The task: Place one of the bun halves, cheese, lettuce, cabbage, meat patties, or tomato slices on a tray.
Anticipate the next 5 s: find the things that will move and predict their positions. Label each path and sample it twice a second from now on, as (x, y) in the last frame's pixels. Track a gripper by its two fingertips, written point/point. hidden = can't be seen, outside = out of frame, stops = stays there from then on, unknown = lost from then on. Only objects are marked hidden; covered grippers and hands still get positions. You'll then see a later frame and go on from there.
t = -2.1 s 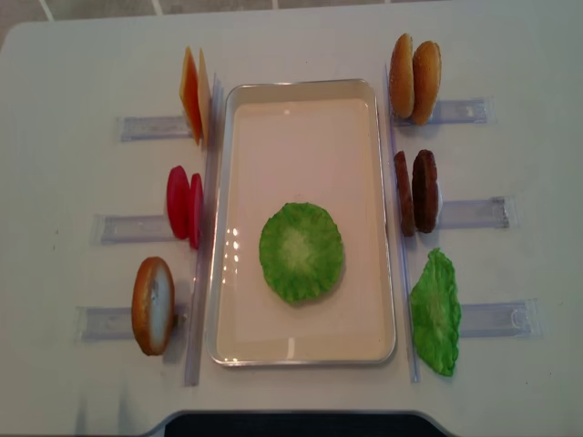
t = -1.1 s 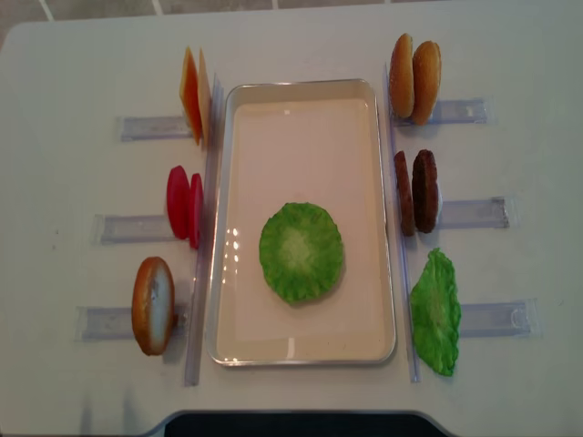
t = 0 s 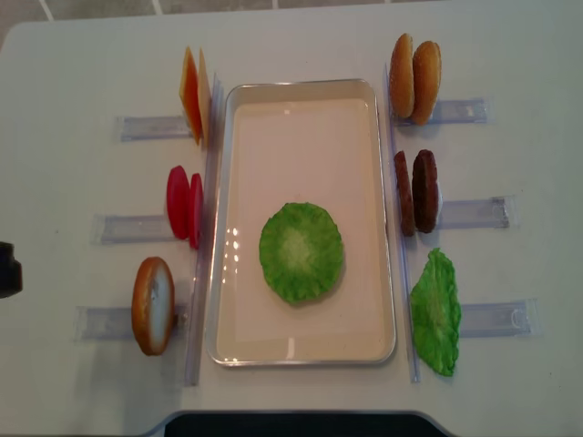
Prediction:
black robot gripper: outside (0, 278)/(40, 276) (4, 231)/(46, 225) (21, 215)/(66, 207) (46, 185)/(89, 178) (101, 167)/(142, 163) (179, 172)/(220, 173) (186, 179)/(226, 181) (176, 178)/(216, 180) (187, 194)/(226, 200) (182, 200)/(220, 208)

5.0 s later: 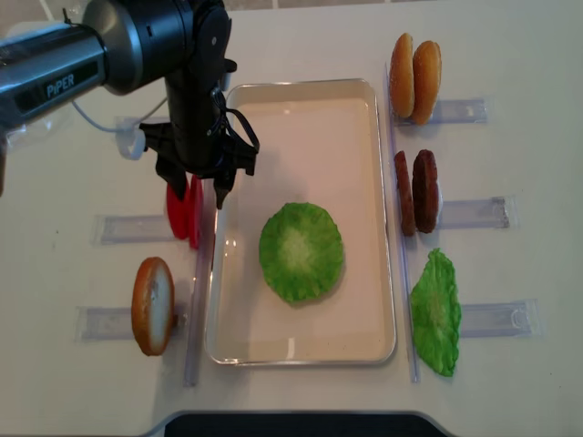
red tomato slice: (196, 211) (193, 211) (205, 191) (240, 208) (287, 241) (302, 251) (306, 251) (307, 257) (307, 255) (301, 255) (299, 257)
black robot gripper: (181, 200)/(220, 208) (193, 202)/(202, 205) (201, 180)/(208, 182) (233, 196)/(240, 196) (278, 229)/(285, 225) (291, 240)/(298, 237) (293, 241)/(300, 238) (296, 246)/(302, 244) (294, 245)/(301, 242) (289, 246)/(302, 243) (284, 224)/(301, 220)

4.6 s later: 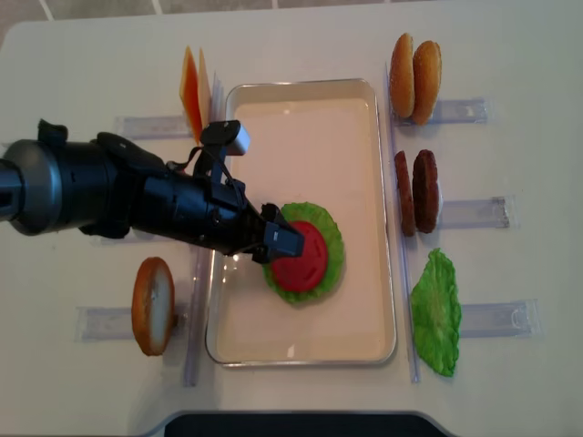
black robot gripper: (288, 248)/(303, 245) (283, 215)/(300, 210) (243, 183)/(262, 177) (127, 190)/(154, 193) (48, 222)/(80, 229) (27, 291)/(60, 295) (5, 360)/(40, 361) (0, 401)/(19, 400) outside outside outside

